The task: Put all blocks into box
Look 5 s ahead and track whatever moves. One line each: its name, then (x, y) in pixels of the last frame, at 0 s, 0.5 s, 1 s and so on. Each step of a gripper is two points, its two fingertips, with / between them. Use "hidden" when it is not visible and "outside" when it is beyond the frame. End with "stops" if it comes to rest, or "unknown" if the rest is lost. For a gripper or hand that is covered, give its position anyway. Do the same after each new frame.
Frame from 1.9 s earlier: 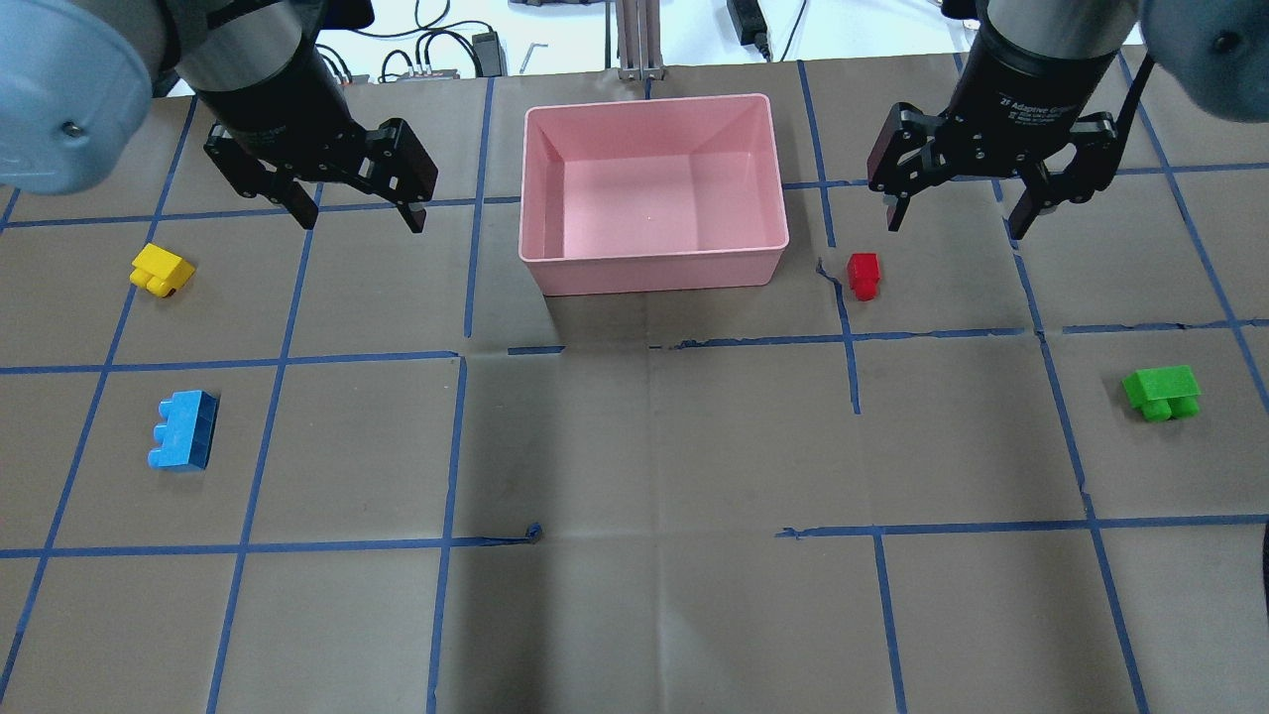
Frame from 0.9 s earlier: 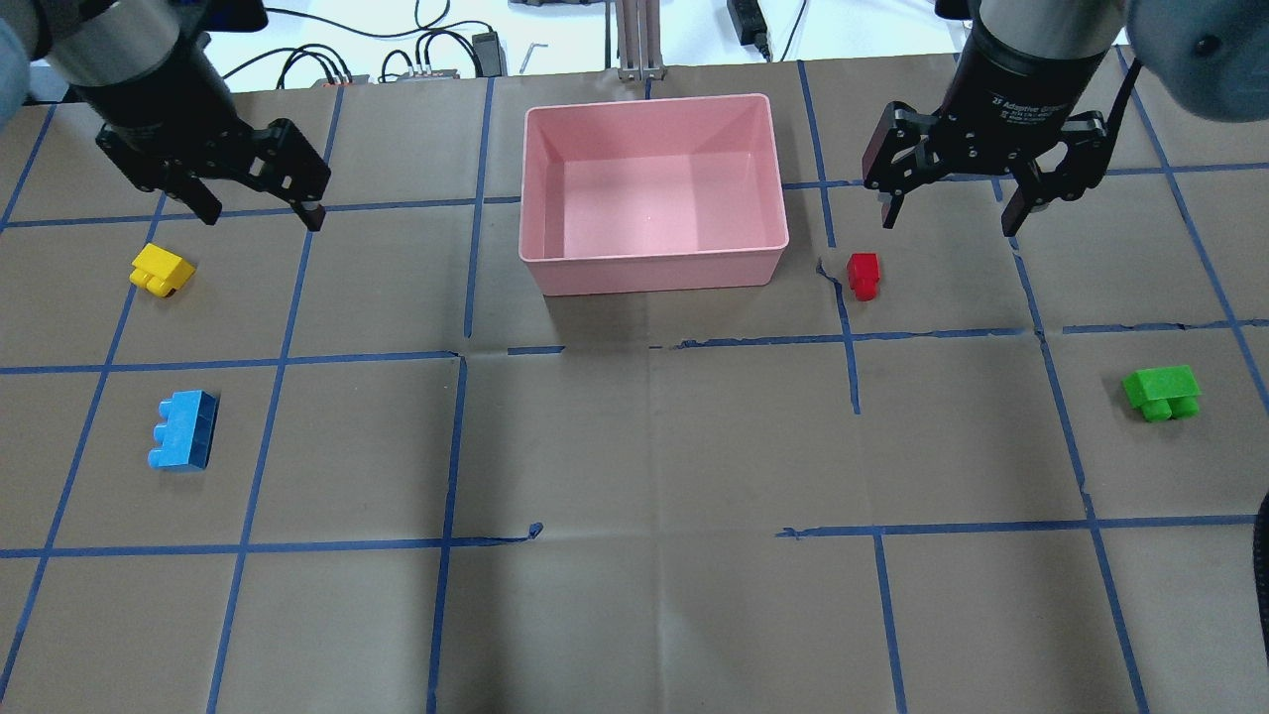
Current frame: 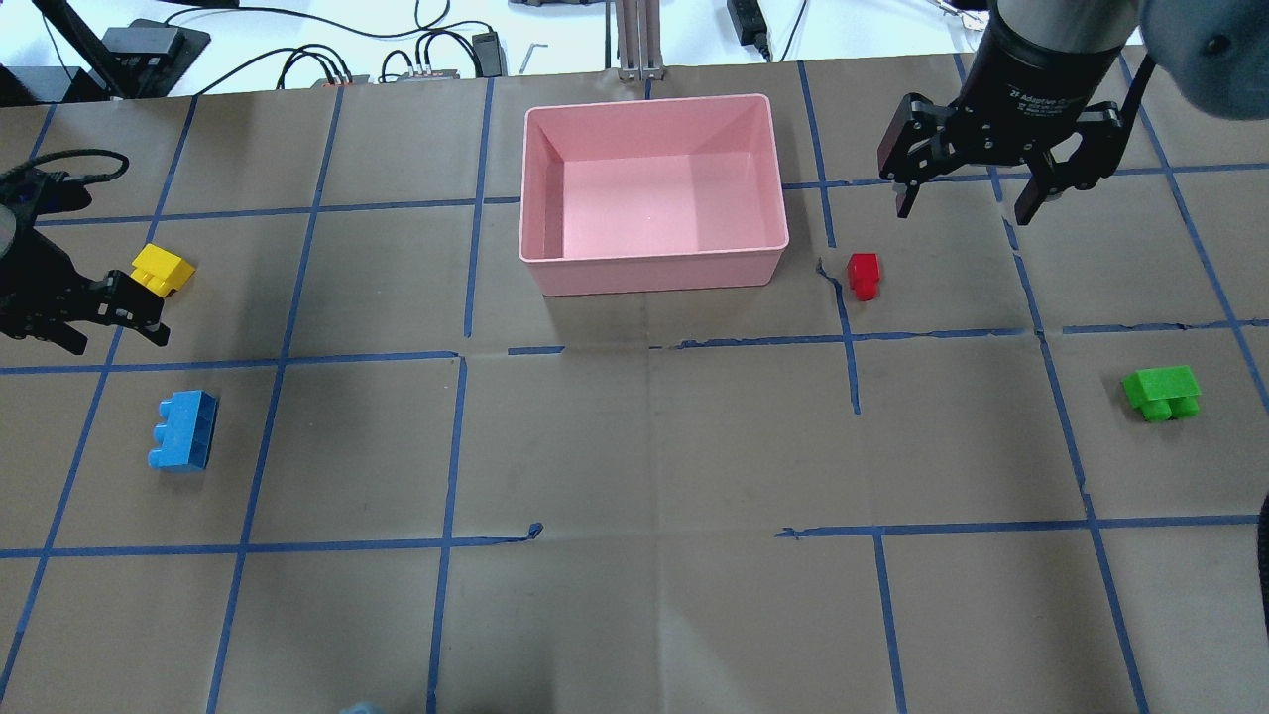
blue block: (184, 430) (180, 430) (176, 430) (171, 430) (216, 334) (393, 201) (574, 207) (610, 229) stops
green block: (1162, 393) (1162, 393) (1162, 393) (1162, 393) (1162, 393) (1162, 393) (1162, 393) (1162, 393) (1166, 391) (1169, 361) (1173, 329)
robot's left gripper: (86, 343)/(163, 335) (137, 407)/(204, 405) (164, 428)/(223, 425) (162, 422)/(205, 421) (202, 314)/(246, 314) (391, 182)/(434, 190) (560, 182)/(599, 201) (558, 162)/(612, 189) (368, 123)/(434, 138) (174, 179)/(243, 177) (104, 208)/(170, 206)
robot's right gripper: (908, 212)/(1017, 219) (1050, 206)/(1158, 205) (1236, 254)/outside (1247, 329)/outside (1178, 375)/(1253, 366) (1145, 384)/(1214, 373) (1133, 382)/(1200, 372) (1129, 386)/(1190, 378) (1135, 386)/(1184, 380) (1137, 339)/(1189, 331) (1138, 317)/(1191, 308)

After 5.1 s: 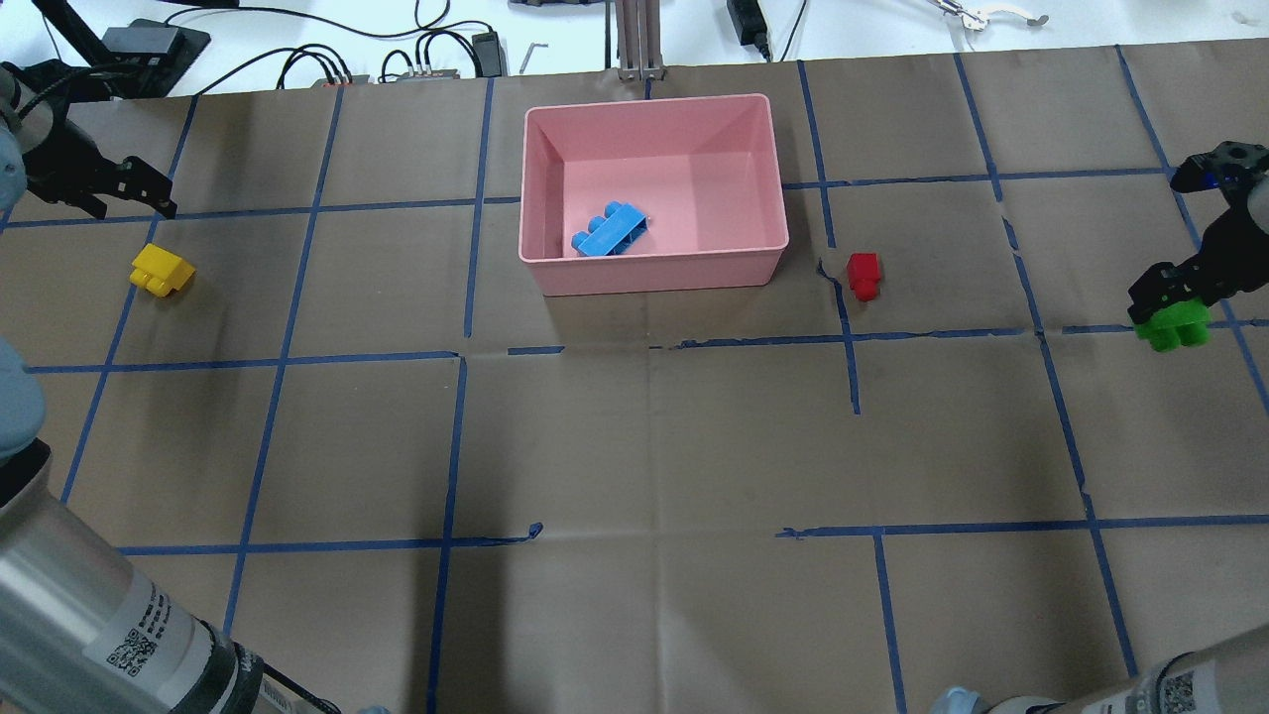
robot's left gripper: (104, 210)/(169, 210) (122, 219)/(169, 246) (121, 244)/(136, 293) (129, 225)/(137, 281) (146, 214)/(147, 272) (162, 215)/(150, 274) (169, 228)/(150, 286) (160, 244)/(137, 300) (165, 248)/(141, 304) (171, 260)/(154, 300) (165, 256)/(151, 293)

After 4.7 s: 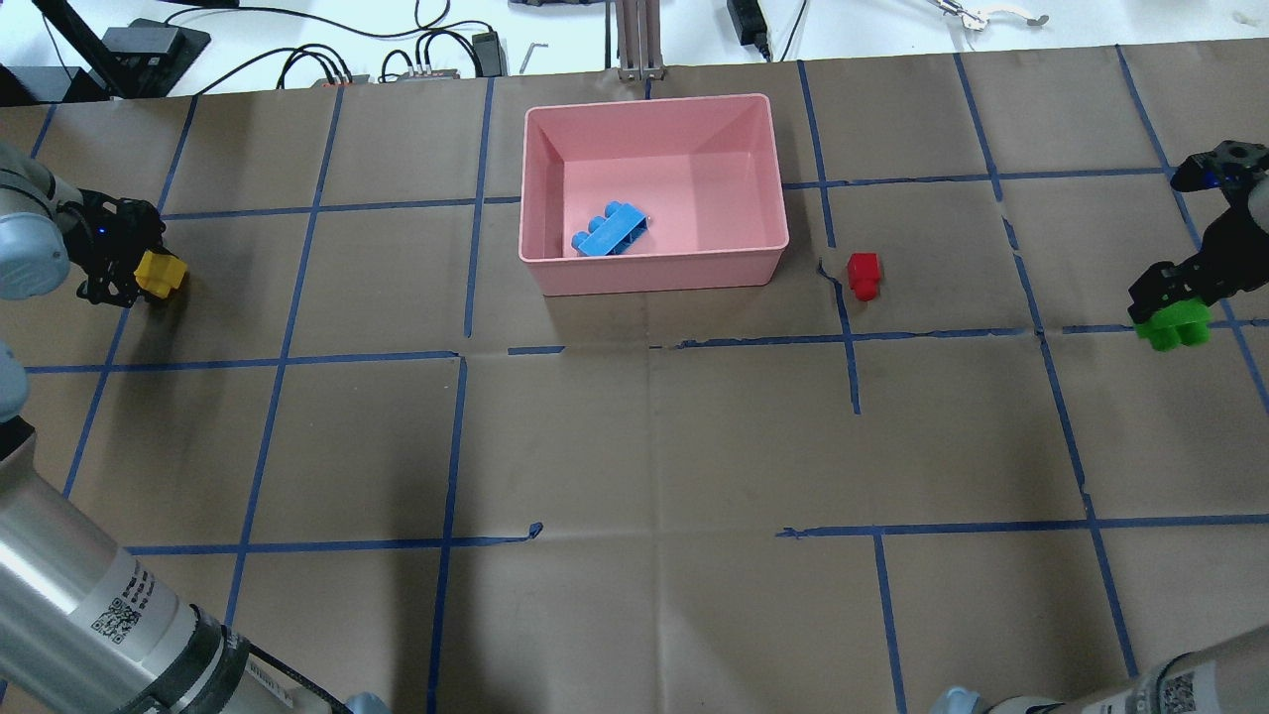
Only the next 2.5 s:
yellow block: (159, 274) (196, 265) (233, 256) (255, 251) stops
robot's left gripper: (169, 260)/(154, 296) (176, 248)/(163, 285) (236, 221)/(224, 258) (246, 217)/(230, 268) (228, 195)/(217, 254) (203, 184)/(220, 241)

